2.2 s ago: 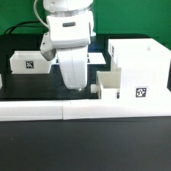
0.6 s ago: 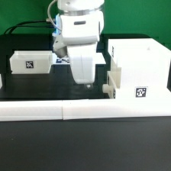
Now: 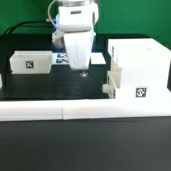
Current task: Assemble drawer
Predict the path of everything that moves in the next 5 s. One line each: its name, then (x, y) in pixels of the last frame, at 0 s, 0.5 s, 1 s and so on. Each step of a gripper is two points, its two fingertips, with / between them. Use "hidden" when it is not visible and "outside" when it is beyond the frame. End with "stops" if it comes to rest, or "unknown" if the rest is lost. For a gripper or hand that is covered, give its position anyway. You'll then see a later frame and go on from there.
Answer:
white drawer with knob: (31, 62) (31, 62) (31, 62) (31, 62) (31, 62) (31, 62) (31, 62) (31, 62) (32, 62) (36, 63) (40, 60)
gripper: (85, 77)/(86, 65) (66, 63)/(73, 54) (63, 67)/(76, 59) (45, 55)/(68, 51) (43, 55)/(68, 52) (40, 55)/(62, 53) (39, 56)/(62, 54) (42, 63)/(64, 61) (46, 63)/(59, 62) (52, 63)/(54, 63) (53, 62)/(55, 62)

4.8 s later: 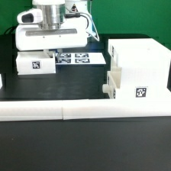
white drawer with knob: (36, 63) (46, 56) (55, 52) (58, 55) (65, 59) (74, 62) (78, 64) (78, 66) (79, 67) (81, 69) (85, 70)
gripper: (52, 63)/(54, 63) (62, 55)/(63, 55) (70, 51)/(72, 51) (70, 52)/(71, 52) (71, 58)/(72, 58) (69, 59)/(69, 59) (68, 61)/(68, 60) (69, 63)/(69, 62) (69, 63)/(69, 62) (70, 65)/(70, 64) (75, 65)/(75, 65)

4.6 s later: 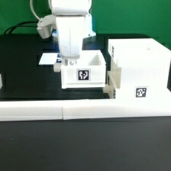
white drawer with knob: (82, 70) (86, 70) (90, 70) (91, 70) (95, 73) (96, 73) (97, 73) (100, 73) (100, 73) stops
gripper: (71, 65)/(71, 64) (77, 65)/(77, 64) (78, 66)/(78, 65) (78, 66)/(78, 65) (84, 68)/(84, 67) (84, 69)/(84, 68) (84, 69)/(84, 69) (88, 70)/(88, 69) stops

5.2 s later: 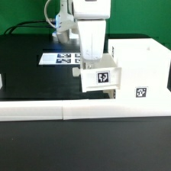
white drawer with knob: (101, 72) (101, 72) (101, 72) (102, 72) (103, 72) (104, 71) (104, 71) (104, 71) (104, 71) (104, 71) (107, 71)
gripper: (89, 69)/(89, 68) (88, 69)/(88, 68) (88, 69)/(88, 68) (89, 68)/(89, 68) (89, 68)/(89, 68) (89, 69)/(89, 68) (92, 70)/(89, 64) (92, 57)/(88, 49) (71, 49)/(69, 42) (68, 62)/(66, 53) (75, 68)/(74, 58)

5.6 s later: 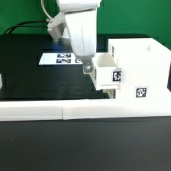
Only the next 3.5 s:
white drawer with knob: (129, 87) (123, 87) (115, 87) (115, 86) (115, 86) (117, 86) (122, 87) (122, 87)
white drawer with knob: (112, 71) (112, 70) (103, 70) (103, 69) (103, 69) (115, 69) (125, 69) (125, 69)
white drawer cabinet box: (139, 71) (134, 70) (125, 71) (125, 70) (125, 70) (127, 70) (133, 71) (133, 71)
gripper: (88, 70)/(87, 59) (89, 69)/(88, 58) (75, 66)/(77, 55) (68, 65)/(70, 54) (61, 64)/(65, 53) (85, 69)/(86, 57) (77, 67)/(81, 56) (68, 64)/(75, 56)

